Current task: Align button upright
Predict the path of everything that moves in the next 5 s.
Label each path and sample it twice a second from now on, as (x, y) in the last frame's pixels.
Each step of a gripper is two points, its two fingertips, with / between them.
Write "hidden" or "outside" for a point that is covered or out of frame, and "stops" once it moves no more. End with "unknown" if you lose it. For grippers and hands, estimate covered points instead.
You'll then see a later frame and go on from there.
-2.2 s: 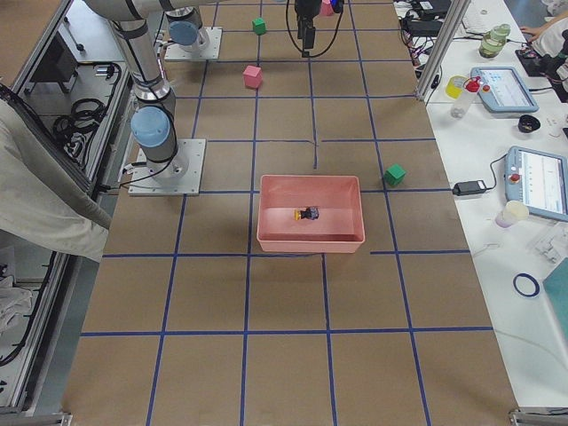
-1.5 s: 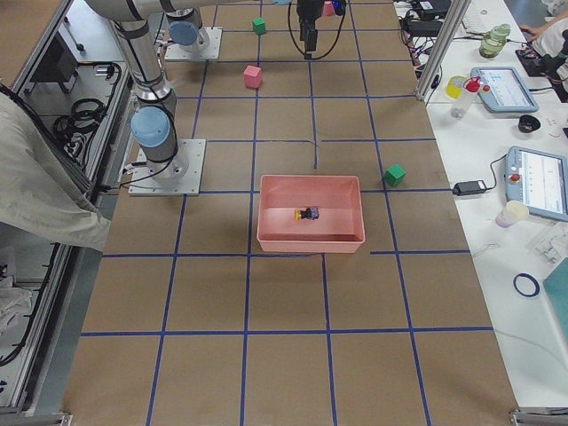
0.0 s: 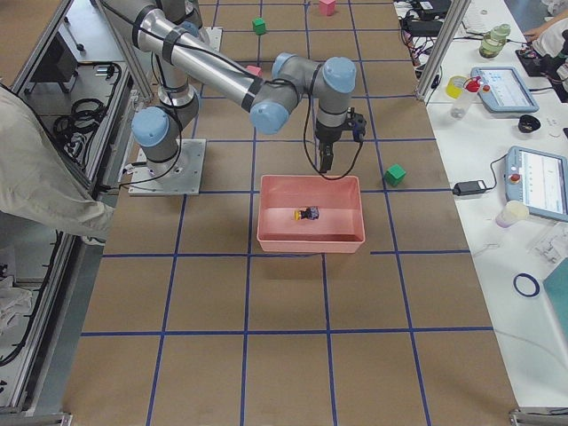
black push button with yellow cap: (307, 214) (307, 214) (307, 214) (307, 214) (307, 214) (307, 214) (307, 214) (308, 213) (314, 204) (319, 195) (323, 156)
robot's right gripper: (322, 148)/(323, 170) (314, 185)/(313, 206) (312, 190)/(312, 211) (312, 193)/(314, 214) (313, 196)/(318, 217) (312, 196)/(319, 218) (310, 198)/(316, 219) (311, 204)/(316, 219) (314, 208)/(317, 217) (324, 194)/(327, 203) (339, 140)/(343, 149)

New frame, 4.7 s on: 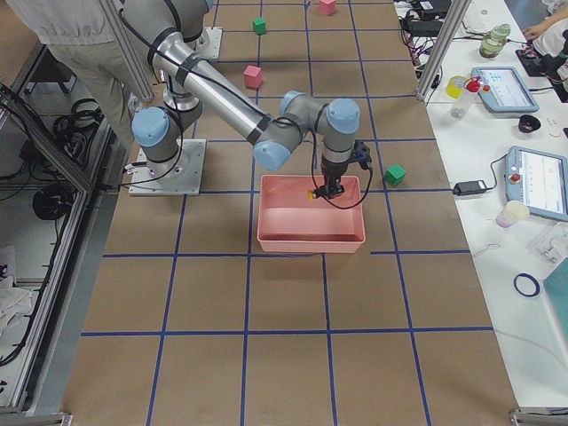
black push button with yellow cap: (321, 193) (325, 139) (327, 90) (317, 88) (308, 86) (306, 89) stops
robot's left gripper: outside outside outside outside outside outside outside outside outside (310, 16)/(312, 27) (310, 41)/(313, 51)
robot's right gripper: (331, 181)/(335, 191) (339, 121)/(343, 130) (333, 81)/(334, 88) (323, 75)/(324, 82) (315, 84)/(316, 90) (311, 86)/(312, 92) (309, 86)/(310, 95) (315, 74)/(317, 88) (318, 67)/(322, 84) (304, 42)/(309, 61) (303, 35)/(308, 53)

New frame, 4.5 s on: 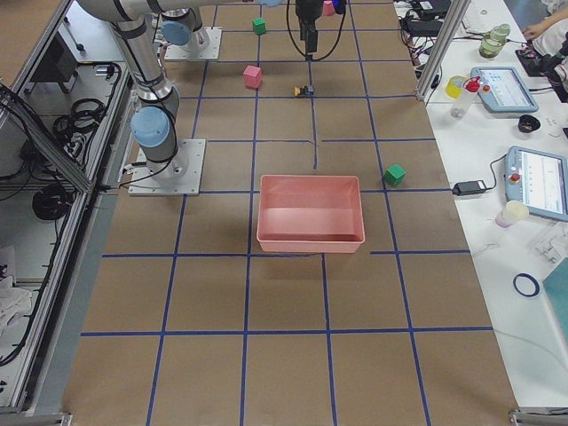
robot's left gripper: (310, 17)/(312, 28) (310, 42)/(313, 52) (308, 65)/(313, 75) (305, 80)/(309, 90) (303, 84)/(308, 92) (302, 88)/(305, 93) (298, 85)/(304, 95) (299, 90)/(301, 94) (302, 85)/(306, 89) (308, 81)/(314, 82) (303, 84)/(310, 85)

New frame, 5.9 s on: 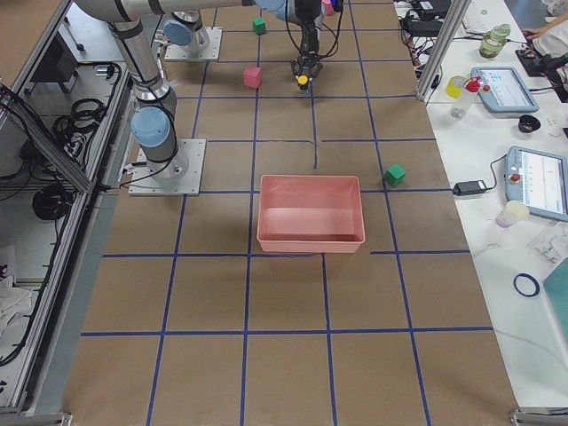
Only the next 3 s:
robot's left gripper: (299, 86)/(306, 87) (297, 87)/(304, 88) (293, 87)/(303, 90) (289, 83)/(309, 88) (297, 75)/(316, 79) (312, 43)/(327, 50) outside/(329, 7)

